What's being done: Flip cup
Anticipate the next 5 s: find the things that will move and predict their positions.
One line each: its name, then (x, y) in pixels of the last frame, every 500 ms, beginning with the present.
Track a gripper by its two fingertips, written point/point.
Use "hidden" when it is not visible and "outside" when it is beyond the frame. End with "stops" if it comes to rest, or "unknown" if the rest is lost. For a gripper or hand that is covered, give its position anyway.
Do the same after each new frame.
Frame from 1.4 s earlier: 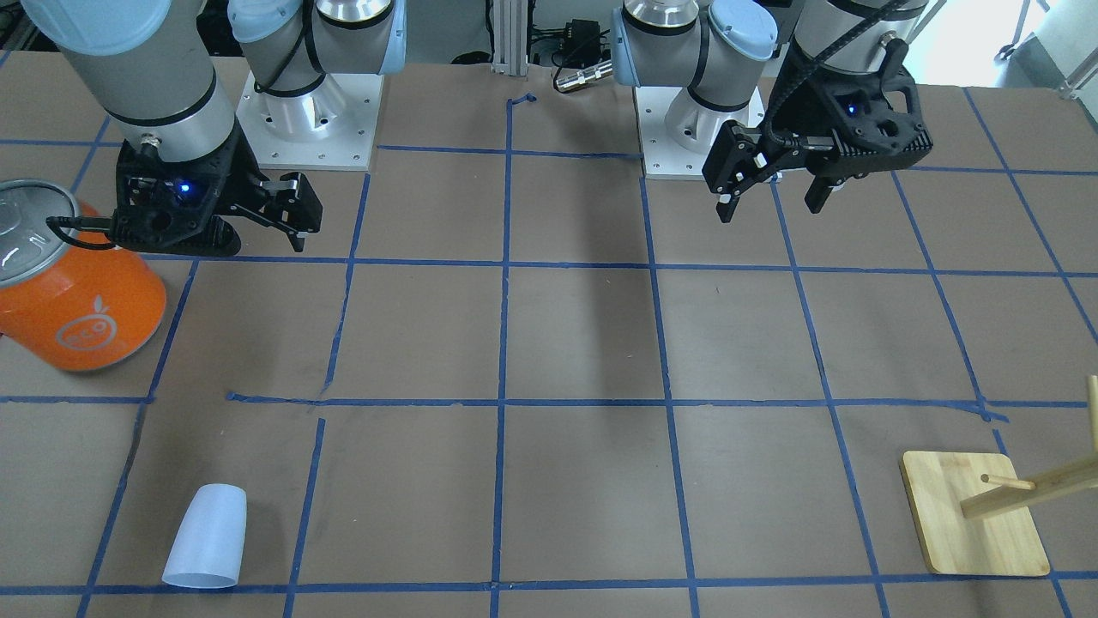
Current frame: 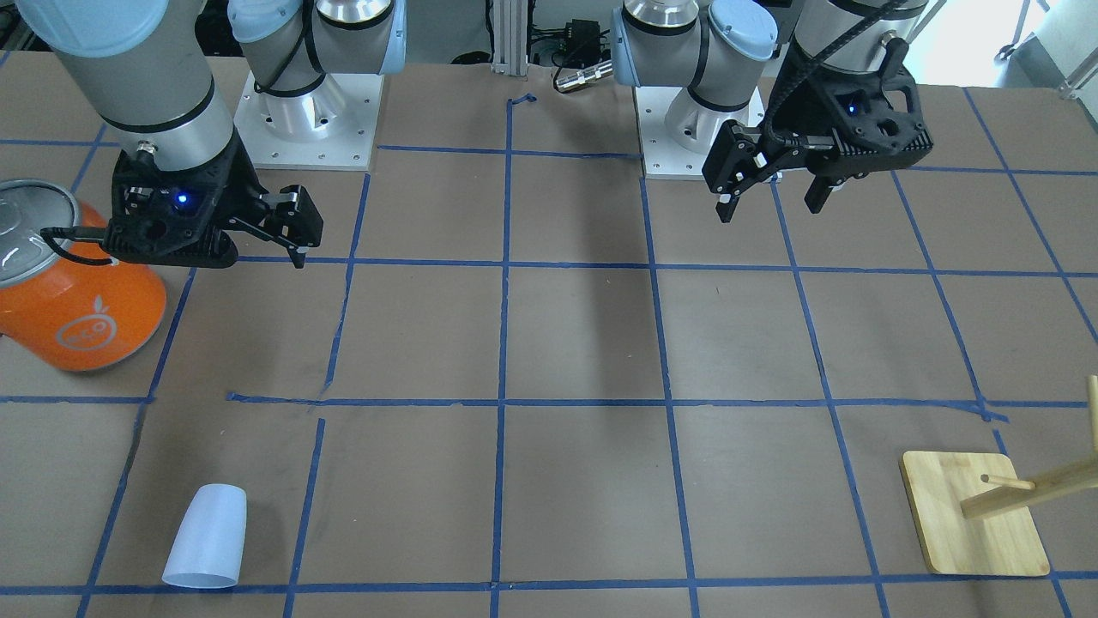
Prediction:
light blue cup: (208, 537) (208, 537) (208, 537) (208, 537) (208, 537) (208, 537) (207, 538) (204, 540) (202, 542) (203, 545) (263, 556)
robot's right gripper: (297, 264)/(208, 259) (297, 265)/(207, 261) (290, 303)/(199, 297) (280, 408)/(190, 403) (247, 462)/(169, 451) (244, 503)/(170, 491) (247, 518)/(175, 507) (249, 524)/(178, 513) (245, 528)/(174, 518) (238, 533)/(179, 527) (287, 536)/(220, 541)

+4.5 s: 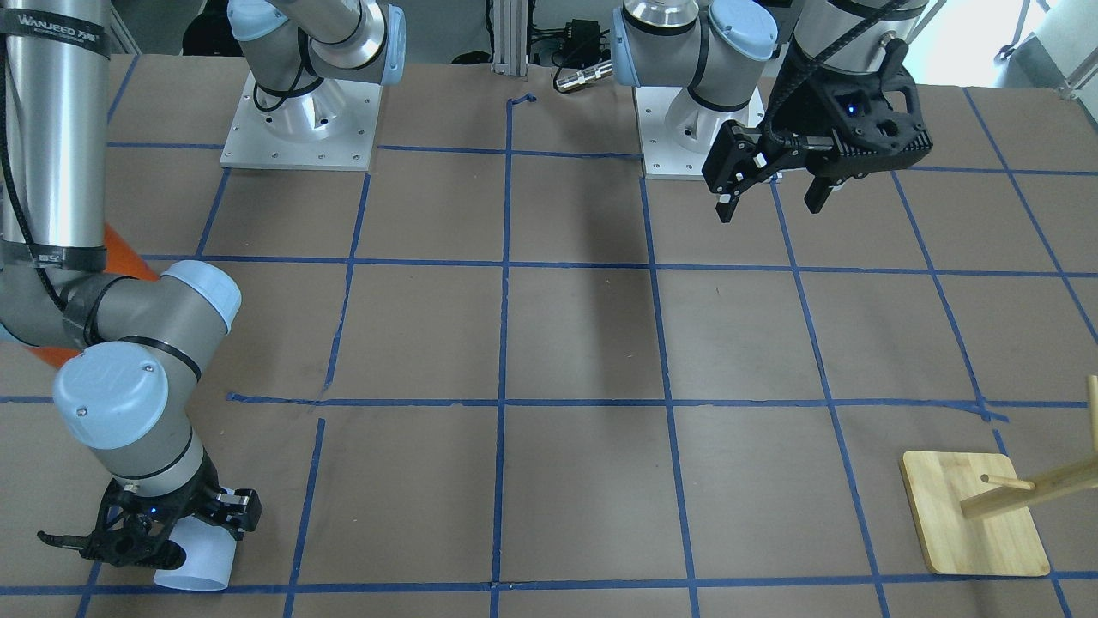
light blue cup: (199, 544) (259, 555) (392, 521) (463, 499) (512, 483) (554, 466) (575, 450) (578, 439) stops
robot's left gripper: (804, 211)/(725, 218) (804, 211)/(724, 218) (804, 211)/(724, 218) (804, 211)/(724, 218) (804, 211)/(724, 218) (804, 211)/(725, 218) (805, 211)/(725, 218) (804, 211)/(724, 218) (805, 211)/(725, 218) (805, 211)/(725, 218) (815, 231)/(739, 240)
robot's right gripper: (237, 533)/(179, 526) (279, 538)/(213, 542) (419, 495)/(352, 509) (504, 474)/(447, 505) (524, 460)/(491, 499) (562, 433)/(546, 472) (571, 425)/(562, 465) (570, 418)/(566, 457) (569, 409)/(565, 449) (575, 400)/(570, 448) (556, 408)/(541, 461)

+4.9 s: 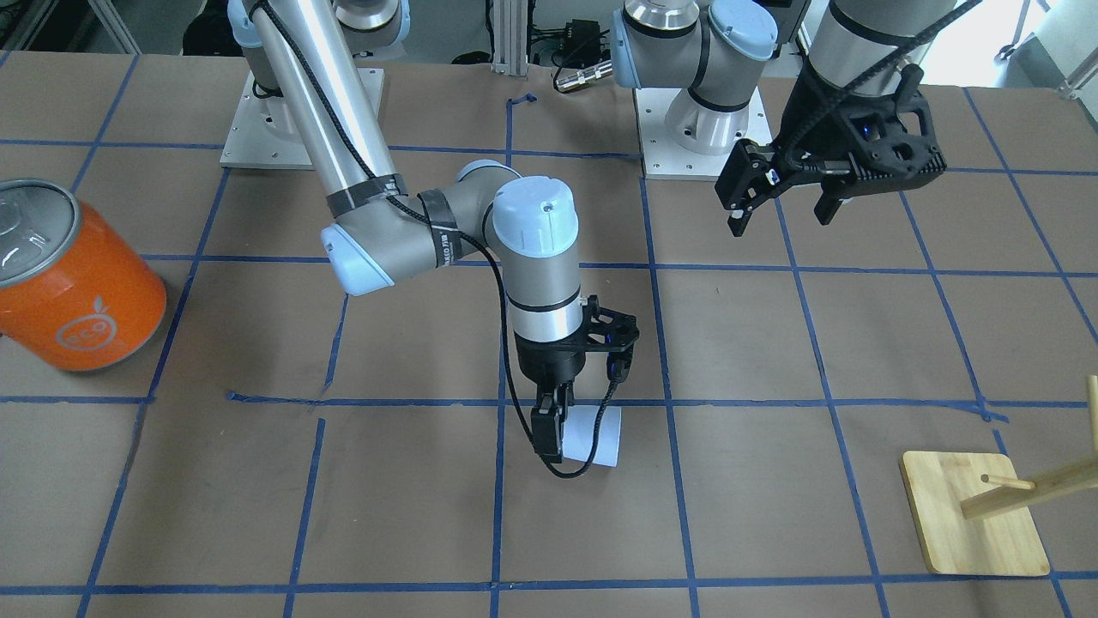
light blue cup: (580, 434) (580, 430) (580, 425) (580, 422) (579, 422) (576, 421) (609, 435) (692, 469) (765, 486) (792, 488) (794, 484)
robot's left gripper: (813, 222)/(735, 231) (786, 289)/(718, 292) (726, 397)/(676, 399) (648, 424)/(614, 421) (616, 422)/(589, 418) (577, 424)/(566, 422) (584, 439)/(582, 439) (680, 483)/(678, 483) (770, 501)/(766, 500) (781, 494)/(766, 492) (809, 491)/(752, 484)
robot's right gripper: (567, 404)/(557, 456) (469, 408)/(430, 464) (344, 380)/(258, 414) (296, 337)/(200, 349) (263, 307)/(172, 298) (259, 299)/(172, 283) (265, 298)/(180, 282) (268, 293)/(182, 278) (292, 264)/(206, 252) (317, 262)/(234, 253) (316, 264)/(232, 261)

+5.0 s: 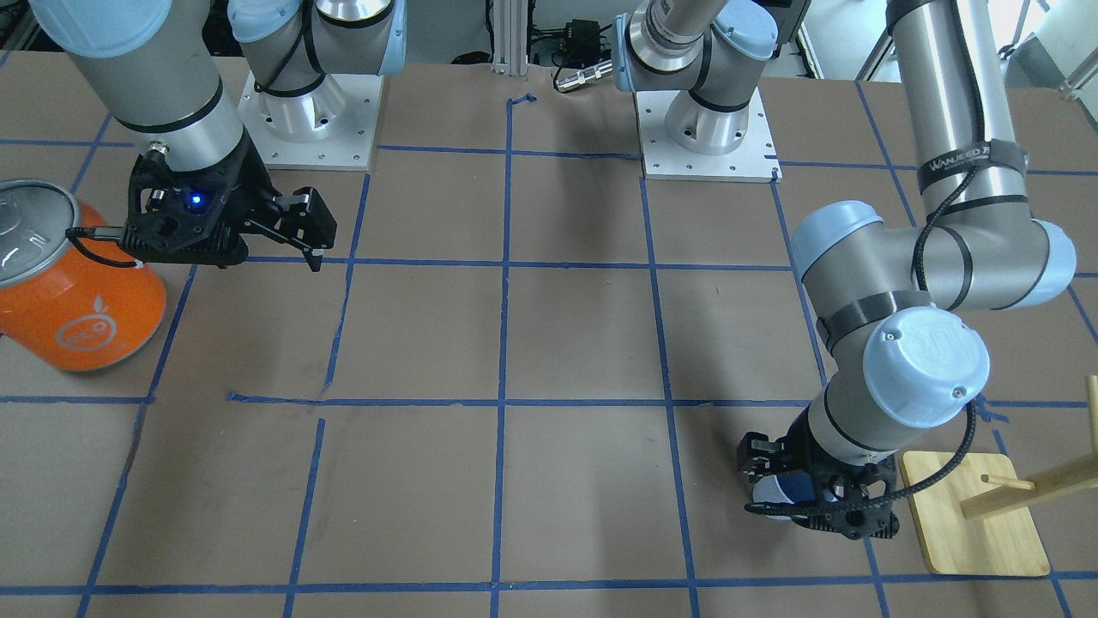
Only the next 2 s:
robot's left gripper: (810, 490)/(751, 483) (803, 414)/(719, 399) (789, 272)/(703, 256) (785, 229)/(702, 225) (793, 208)/(709, 209)

